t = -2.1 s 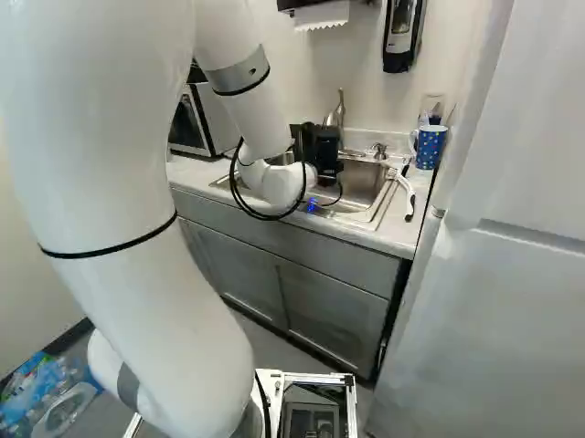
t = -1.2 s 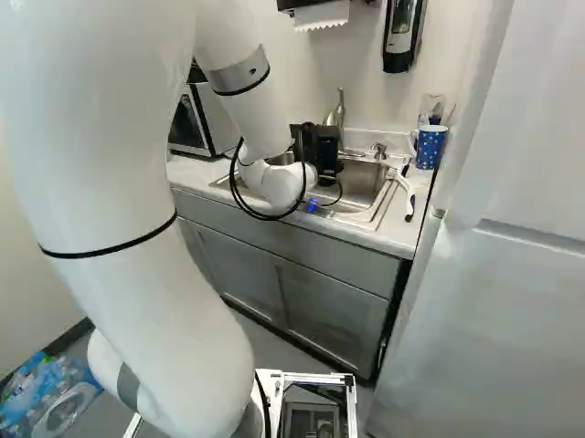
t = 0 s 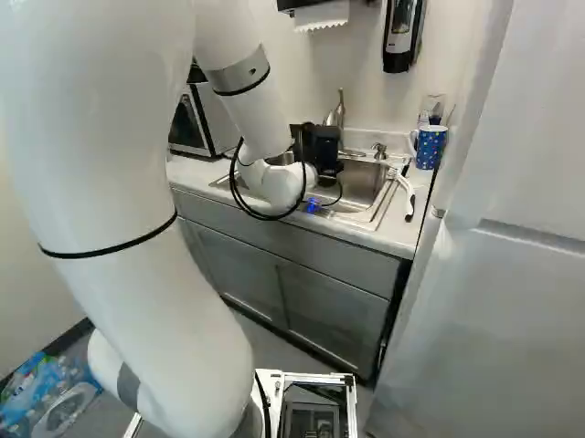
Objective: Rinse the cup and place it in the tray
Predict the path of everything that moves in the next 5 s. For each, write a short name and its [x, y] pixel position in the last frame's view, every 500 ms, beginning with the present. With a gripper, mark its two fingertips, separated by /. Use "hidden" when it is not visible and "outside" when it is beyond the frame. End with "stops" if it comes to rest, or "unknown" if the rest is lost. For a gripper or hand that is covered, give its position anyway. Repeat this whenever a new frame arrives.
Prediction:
dark blue cup: [326, 162] [326, 162] [324, 162] [310, 161] [296, 153] [283, 146] [270, 139] stops
black robot gripper: [341, 165]/[318, 161] [341, 165]/[318, 161] [338, 165]/[315, 161] [324, 162]/[303, 157] [310, 152]/[289, 149] [298, 146]/[277, 142] [284, 138]/[263, 134] [279, 135]/[259, 131] [278, 138]/[260, 130] [277, 141]/[262, 129] [275, 144]/[263, 129]

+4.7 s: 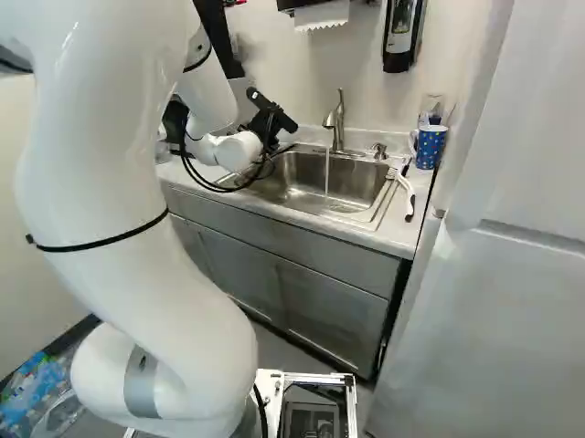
black robot gripper: [276, 142]/[262, 129] [274, 146]/[264, 129] [271, 149]/[266, 129] [269, 151]/[268, 130] [266, 151]/[271, 131] [263, 151]/[273, 133] [262, 151]/[273, 133] [263, 151]/[273, 133] [265, 151]/[271, 132] [268, 151]/[269, 130] [271, 150]/[267, 129]

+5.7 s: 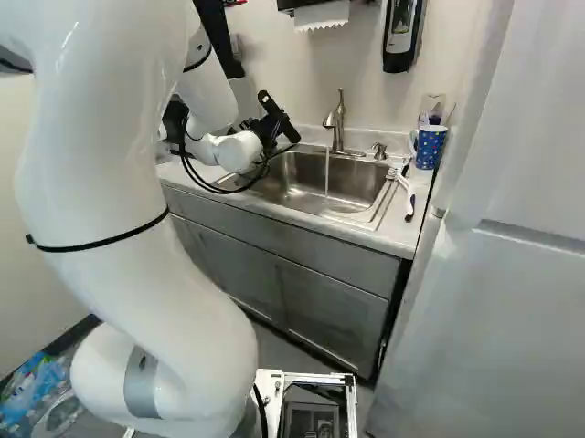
dark blue cup: [269, 135] [267, 135] [266, 135] [265, 136] [265, 135] [264, 134] [260, 134] [256, 134] [253, 134] stops
black robot gripper: [274, 146]/[264, 128] [277, 143]/[262, 129] [278, 139]/[260, 129] [279, 136]/[259, 130] [279, 133]/[258, 132] [278, 132]/[257, 131] [273, 132]/[253, 131] [269, 132]/[248, 131] [265, 132]/[245, 131] [265, 136]/[244, 135] [268, 136]/[241, 134]

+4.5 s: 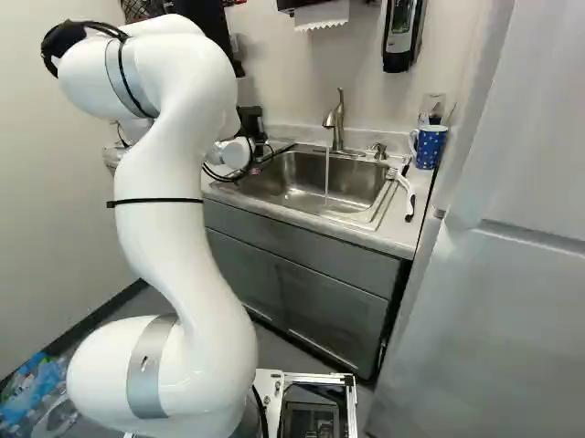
black robot gripper: [265, 136]/[244, 135] [268, 136]/[241, 134] [272, 135]/[238, 133] [272, 128]/[237, 127] [272, 122]/[236, 120] [271, 118]/[236, 116] [274, 113]/[238, 111] [279, 108]/[242, 106] [286, 102]/[249, 100] [295, 94]/[257, 92] [305, 84]/[267, 83]

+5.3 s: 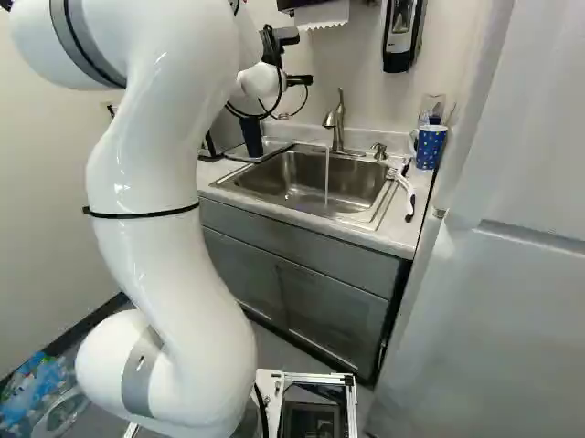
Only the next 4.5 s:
black robot gripper: [312, 79]/[273, 78] [324, 79]/[285, 78] [337, 79]/[297, 78] [345, 78]/[306, 78] [346, 80]/[307, 79] [345, 82]/[306, 81] [344, 84]/[305, 83] [343, 87]/[303, 85] [340, 88]/[300, 86] [338, 90]/[297, 88]

